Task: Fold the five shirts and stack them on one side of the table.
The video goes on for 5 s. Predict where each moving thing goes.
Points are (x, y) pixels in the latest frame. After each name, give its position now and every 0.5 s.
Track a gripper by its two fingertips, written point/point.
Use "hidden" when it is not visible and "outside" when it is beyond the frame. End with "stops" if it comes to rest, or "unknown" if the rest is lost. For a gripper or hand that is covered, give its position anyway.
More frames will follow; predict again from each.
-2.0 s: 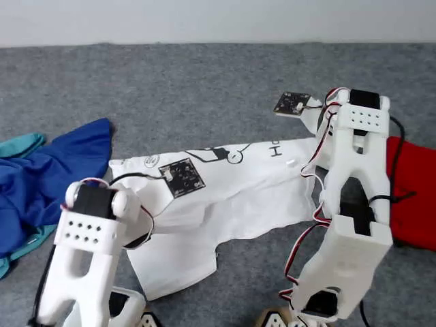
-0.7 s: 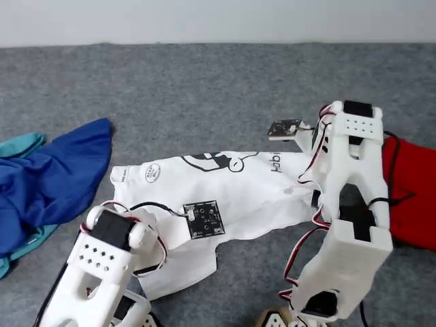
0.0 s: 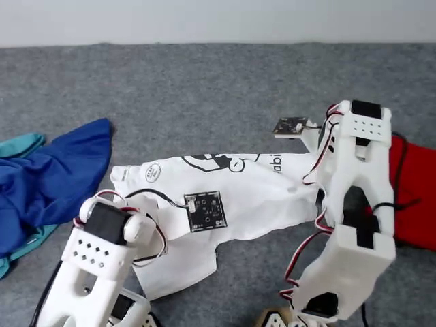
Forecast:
white printed T-shirt: (208, 209) (208, 209) (208, 209) (208, 209) (208, 209) (208, 209) (208, 209) (213, 206) (220, 201) (228, 196) (231, 194)
left gripper: (136, 241)/(132, 237) (140, 240)/(128, 226) (142, 241)/(126, 226) (143, 237)/(124, 222) (135, 217)/(115, 206) (113, 206)/(93, 201) (105, 205)/(90, 202) stops
right gripper: (322, 190)/(325, 188) (315, 193)/(322, 189) (315, 195)/(327, 188) (317, 192)/(333, 182) (320, 169)/(338, 158) (300, 163)/(321, 155) (291, 163)/(311, 157) (294, 161)/(310, 155) (304, 153)/(315, 149) (314, 144)/(320, 142) (310, 142)/(314, 140)

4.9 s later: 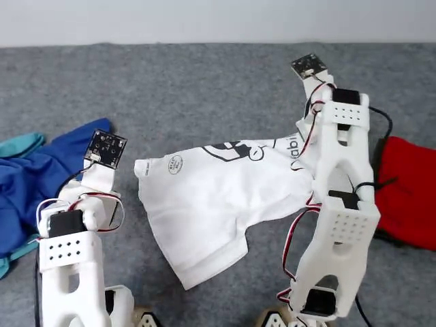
left gripper: (104, 205)/(90, 202) (104, 205)/(90, 202) (104, 204)/(90, 200) (102, 202)/(89, 199) (139, 193)/(127, 187) (176, 193)/(167, 183) (159, 185)/(148, 178) (54, 193)/(40, 193) (32, 204)/(18, 206) stops
right gripper: (313, 143)/(317, 141) (300, 136)/(305, 134) (304, 134)/(311, 131) (315, 131)/(330, 125) (310, 144)/(324, 137) (305, 150)/(320, 143) (309, 146)/(324, 139) (250, 204)/(257, 191) (207, 249)/(208, 234) (197, 263)/(197, 247) (198, 263)/(198, 258)

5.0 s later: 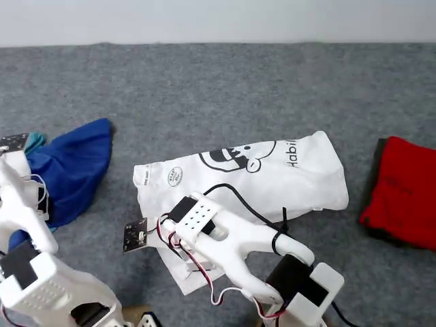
left gripper: (34, 206)/(20, 208) (38, 205)/(24, 207) (43, 202)/(29, 204) (43, 202)/(29, 204) (43, 202)/(29, 204) (43, 202)/(29, 204) (40, 203)/(27, 205) stops
right gripper: (198, 263)/(198, 258) (198, 256)/(198, 250) (197, 250)/(197, 243) (193, 223)/(195, 218) (195, 202)/(199, 194) (199, 197)/(205, 186) (207, 218)/(211, 204) (209, 250)/(211, 235) (198, 265)/(197, 249) (190, 267)/(190, 260) (188, 239)/(188, 234)

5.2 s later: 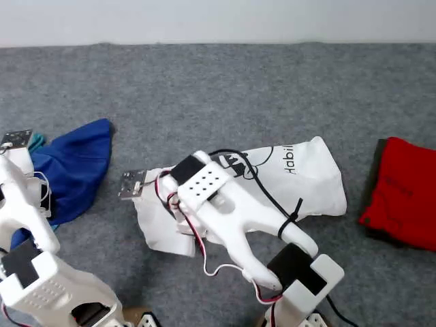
right gripper: (187, 226)/(188, 221) (188, 210)/(190, 205) (190, 187)/(193, 183) (189, 211)/(193, 200) (185, 256)/(186, 240) (182, 275)/(182, 265) (184, 248)/(185, 243) (179, 218)/(181, 213) (180, 191)/(183, 187) (175, 195)/(179, 186) (168, 198)/(173, 186)

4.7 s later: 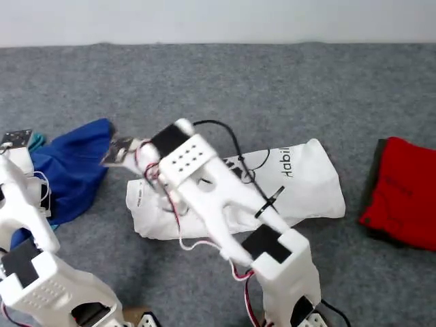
white printed T-shirt: (236, 195) (236, 195) (236, 195) (236, 195) (236, 195) (236, 195) (236, 195) (240, 194) (240, 194) (234, 194) (226, 194)
left gripper: (37, 204)/(24, 206) (37, 204)/(24, 206) (37, 204)/(24, 206) (37, 204)/(24, 206) (37, 204)/(23, 206) (31, 201)/(18, 203) (25, 199)/(12, 201) (19, 203)/(6, 206) (18, 207)/(5, 209) stops
right gripper: (169, 205)/(174, 193) (168, 193)/(173, 182) (166, 190)/(170, 179) (163, 183)/(166, 174) (163, 177)/(166, 169) (206, 159)/(214, 151) (276, 138)/(288, 129) (318, 143)/(334, 136) (326, 158)/(339, 152) (305, 161)/(316, 156) (281, 160)/(288, 156)

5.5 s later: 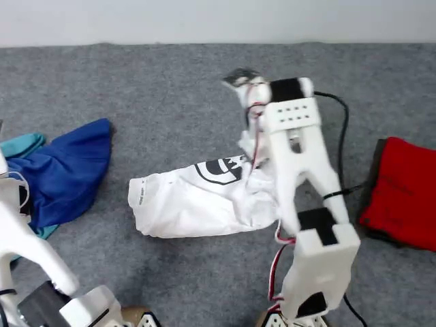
white printed T-shirt: (218, 194) (200, 199) (193, 202) (191, 203) (191, 203) (191, 203) (191, 203) (191, 204) (191, 205) (188, 208) (187, 208)
right gripper: (256, 159)/(260, 156) (200, 181)/(202, 177) (169, 199)/(172, 192) (158, 193)/(164, 182) (169, 184)/(176, 174) (184, 190)/(189, 183) (168, 208)/(171, 202) (160, 217)/(162, 210) (173, 199)/(178, 192) (151, 234)/(153, 227) (185, 185)/(191, 176)

